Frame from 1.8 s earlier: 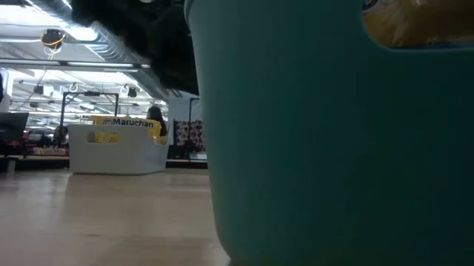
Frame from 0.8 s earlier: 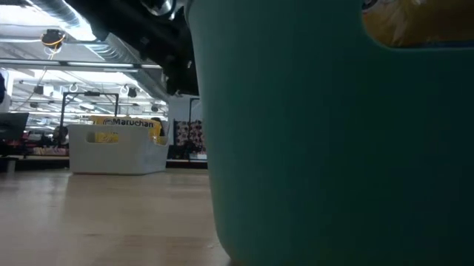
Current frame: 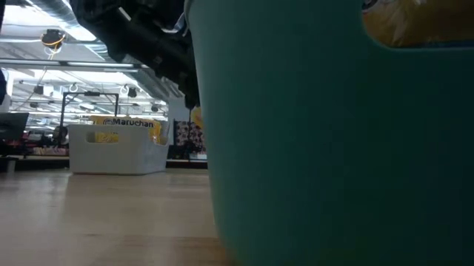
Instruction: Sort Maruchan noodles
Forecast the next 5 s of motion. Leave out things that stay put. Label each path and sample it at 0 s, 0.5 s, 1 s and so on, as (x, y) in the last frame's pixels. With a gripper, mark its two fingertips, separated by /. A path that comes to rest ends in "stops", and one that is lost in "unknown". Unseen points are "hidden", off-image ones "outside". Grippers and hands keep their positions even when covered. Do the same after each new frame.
yellow Maruchan noodle packet: (228, 129) (226, 132) (190, 96) (183, 66) (176, 37) (178, 41) (196, 89) (196, 95) (196, 94) (197, 95) (188, 89)
left gripper: (233, 137)/(243, 118) (228, 139)/(238, 122) (191, 95)/(203, 77) (188, 61)/(196, 44) (185, 28)/(190, 12) (185, 30)/(189, 13) (156, 38)/(159, 17) (182, 55)/(187, 38) (197, 72)/(204, 63) (201, 90)/(207, 83) (194, 86)/(199, 78)

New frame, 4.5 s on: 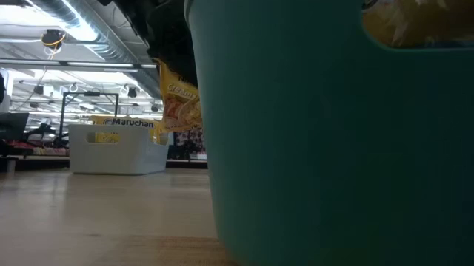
yellow Maruchan noodle packet: (197, 95) (188, 89) (136, 66) (128, 106) (122, 132) (121, 136) (119, 141) (125, 142) (133, 143) (139, 143) (139, 143)
yellow Maruchan noodle packet: (126, 142) (126, 142) (126, 142) (126, 142) (126, 142) (127, 142) (128, 143) (136, 143) (146, 144) (153, 144) (153, 144)
white plastic bin: (118, 149) (118, 149) (118, 149) (118, 149) (119, 149) (119, 150) (120, 150) (129, 150) (140, 151) (149, 151) (149, 151)
left gripper: (201, 90)/(207, 83) (194, 86)/(199, 78) (135, 65)/(141, 59) (127, 103)/(133, 98) (122, 121)/(129, 117) (120, 110)/(129, 108) (118, 99)/(130, 99) (119, 109)/(131, 109) (121, 124)/(134, 124) (122, 129)/(136, 129) (123, 116)/(139, 118)

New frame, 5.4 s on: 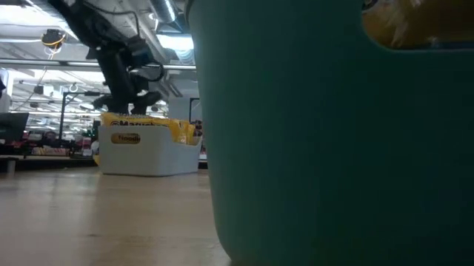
yellow Maruchan noodle packet: (126, 160) (127, 160) (128, 160) hidden (116, 160) (83, 161) (77, 161) (76, 161) (70, 161) stops
left gripper: (124, 137)/(142, 137) (122, 155)/(145, 153) (123, 158)/(144, 157) (122, 158)/(140, 157) (117, 157)/(131, 157) (99, 152)/(109, 152) (95, 155)/(104, 155) (94, 156)/(103, 156) (88, 152)/(97, 152) (81, 152)/(89, 152) (74, 153)/(82, 152)

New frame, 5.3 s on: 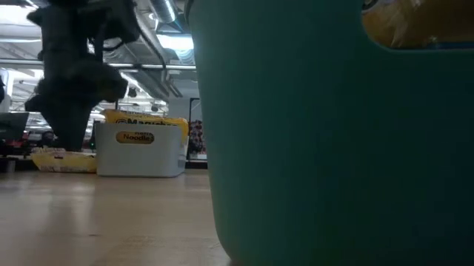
yellow Maruchan noodle packet: (143, 143) (143, 143) (140, 143) (142, 143) (142, 143) (147, 143) (155, 144) (163, 146) stops
yellow Maruchan noodle packet: (68, 161) (68, 161) (64, 162) (54, 162) (50, 163) (50, 163) (50, 163) (50, 163) (70, 164) (112, 166) (117, 166)
yellow Maruchan noodle packet: (150, 144) (150, 144) (149, 144) (150, 144) (150, 144) (156, 145) (165, 145) (174, 146) stops
white plastic bin: (141, 150) (141, 150) (140, 150) (141, 150) (141, 150) (148, 151) (160, 151) (173, 152) stops
left gripper: (70, 153)/(77, 152) (73, 144)/(81, 143) (76, 157)/(83, 156) (36, 155)/(45, 154) (54, 141)/(62, 140) (73, 132)/(81, 131) (69, 133)/(77, 133) (65, 133)/(73, 134) (72, 157)/(80, 157) (121, 154)/(131, 152) (118, 134)/(126, 130)

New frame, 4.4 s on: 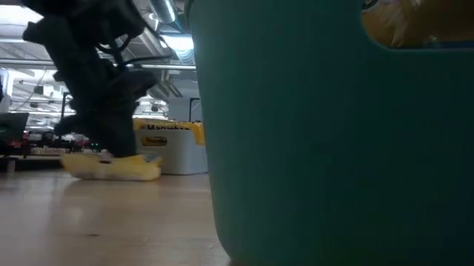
yellow Maruchan noodle packet: (163, 146) (163, 146) (163, 146) (163, 146) (163, 146) (163, 146) (163, 146) (163, 146) (163, 146) (169, 146) (179, 147)
yellow Maruchan noodle packet: (111, 166) (116, 166) (120, 166) (127, 166) (133, 164) (140, 161) (146, 155) (149, 149) (164, 105) (178, 91) (191, 97)
white plastic bin: (173, 152) (173, 152) (173, 152) (173, 152) (173, 152) (173, 152) (173, 152) (173, 152) (173, 152) (178, 152) (186, 153)
left gripper: (121, 160)/(132, 158) (121, 131)/(128, 126) (109, 146)/(118, 143) (107, 155)/(118, 152) (112, 155)/(123, 152) (116, 155)/(127, 150) (123, 146)/(132, 141) (129, 132)/(136, 128) (125, 120)/(131, 116) (125, 117)/(131, 111) (128, 118)/(133, 111)
right gripper: outside outside outside (165, 136)/(186, 169) (149, 138)/(169, 176) (142, 133)/(163, 172) (145, 131)/(161, 162) (151, 131)/(161, 149) (165, 94)/(174, 109) (176, 84)/(185, 96) (185, 92)/(196, 100)

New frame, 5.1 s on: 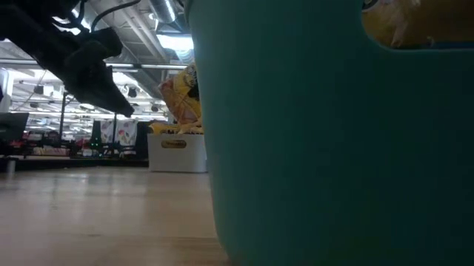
yellow Maruchan noodle packet: (194, 98) (207, 88) (221, 78) (208, 101) (201, 118) (193, 128) (188, 138) (185, 145) stops
left gripper: (128, 118)/(134, 112) (147, 125)/(152, 120) (165, 132)/(170, 129) (168, 135)/(174, 132) (171, 127)/(176, 123) (164, 97)/(169, 93) (162, 91)/(167, 87) (163, 91)/(168, 87) (164, 91)/(170, 86) (171, 76)/(175, 71) (174, 60)/(177, 54)
right gripper: (187, 94)/(199, 101) (203, 84)/(213, 91) (218, 74)/(228, 81) (206, 96)/(215, 102) (199, 112)/(208, 117) (194, 122)/(203, 126) (181, 132)/(195, 136) (173, 137)/(189, 142) outside outside outside

